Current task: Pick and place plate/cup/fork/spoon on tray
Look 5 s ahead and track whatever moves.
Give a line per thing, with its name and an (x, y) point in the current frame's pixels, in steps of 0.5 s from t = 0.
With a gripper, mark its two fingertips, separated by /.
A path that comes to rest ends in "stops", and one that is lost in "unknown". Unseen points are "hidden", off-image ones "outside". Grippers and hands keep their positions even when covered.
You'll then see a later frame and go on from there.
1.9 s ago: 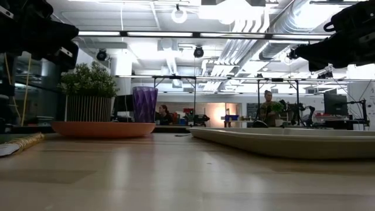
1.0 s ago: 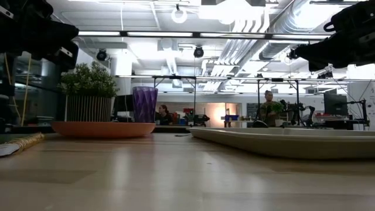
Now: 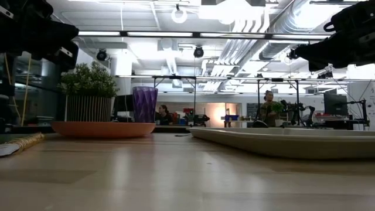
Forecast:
robot's left gripper: (75, 30)/(74, 30) (75, 30)/(74, 30) (75, 30)/(74, 30) (75, 30)/(74, 30) (75, 30)/(74, 30) (75, 30)/(74, 30) (75, 30)/(74, 30) (75, 30)/(74, 29) (81, 11)/(81, 11) (121, 35)/(121, 35) (192, 74)/(192, 74)
robot's right gripper: (296, 53)/(296, 53) (296, 53)/(296, 53) (296, 53)/(296, 53) (296, 53)/(296, 53) (296, 53)/(296, 53) (296, 53)/(296, 53) (296, 53)/(296, 53) (297, 24)/(297, 24) (273, 17)/(273, 17) (277, 75)/(277, 75) (320, 96)/(320, 96)

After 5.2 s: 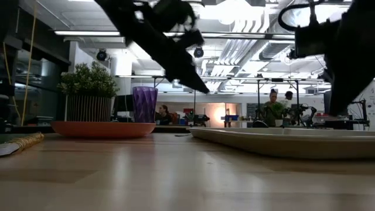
beige tray: (287, 142) (287, 142) (280, 141) (272, 140) (265, 139) (262, 140) (260, 140) (259, 140) (260, 140) (268, 140) (270, 140)
orange plate: (103, 130) (103, 130) (98, 130) (93, 130) (88, 130) stops
robot's left gripper: (210, 94)/(210, 94) (217, 122)/(217, 122) (199, 135)/(199, 135) (179, 145)/(179, 145) (162, 148)/(162, 148) (184, 149)/(184, 149) (185, 120)/(185, 120) (165, 86)/(165, 86) (156, 102)/(156, 102) (152, 86)/(152, 86) (146, 63)/(146, 63)
robot's right gripper: (331, 115)/(331, 115) (338, 143)/(338, 143) (341, 155)/(341, 155) (352, 152)/(352, 152) (336, 145)/(336, 145) (321, 139)/(321, 139) (326, 128)/(326, 128) (315, 128)/(315, 128) (315, 132)/(315, 132) (324, 129)/(324, 129) (314, 119)/(314, 119)

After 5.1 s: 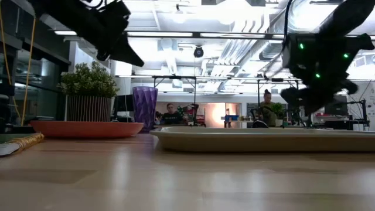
purple faceted cup: (145, 109) (145, 109) (145, 109) (145, 109) (148, 100) (160, 99) (174, 101) (188, 102) stops
robot's left gripper: (143, 65)/(143, 65) (151, 50)/(152, 51) (150, 82)/(157, 83) (147, 98)/(153, 99) (152, 96)/(152, 96) (177, 53)/(177, 53) (188, 68)/(188, 68) (190, 85)/(190, 85) stops
robot's right gripper: (304, 115)/(304, 115) (282, 108)/(282, 108) (282, 109)/(282, 109) (281, 110)/(281, 110) (281, 110)/(281, 110) (282, 107)/(282, 107) (280, 97)/(280, 97) stops

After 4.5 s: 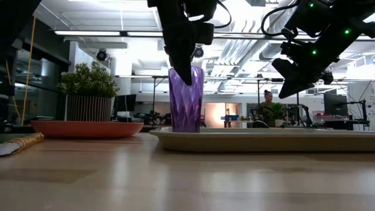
robot's left gripper: (189, 85)/(189, 85) (189, 85)/(189, 84) (193, 73)/(193, 70) (192, 45)/(194, 40) (188, 17)/(192, 11) (172, 22)/(173, 13) (165, 14)/(164, 4) stops
robot's right gripper: (280, 97)/(280, 97) (280, 97)/(280, 97) (278, 96)/(278, 96) (278, 95)/(278, 95) (277, 95)/(277, 95) (271, 93)/(271, 93) (243, 46)/(243, 47) (317, 11)/(312, 32) outside outside outside

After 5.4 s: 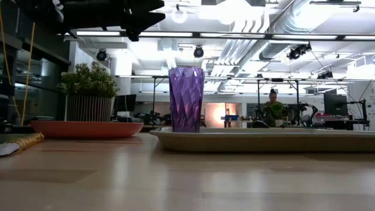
red-handled spoon: hidden hidden hidden (295, 68) (235, 61) (242, 61) (226, 62) (215, 59) (219, 62) (216, 57) (174, 25)
robot's left gripper: (165, 14)/(164, 4) (165, 15)/(164, 5) (166, 15)/(163, 3) (167, 30)/(159, 10) (187, 28)/outside (190, 50)/(190, 16) (187, 60)/(190, 26) (190, 60)/(194, 27) (187, 56)/(187, 54) (184, 69)/(184, 69) (149, 57)/(149, 57)
robot's right gripper: outside outside outside (295, 67)/(295, 67) (242, 65)/(242, 65) (254, 67)/(254, 67) (237, 67)/(237, 67) (227, 65)/(227, 65) (227, 65)/(227, 65) (232, 54)/(226, 54) (256, 11)/(251, 13)

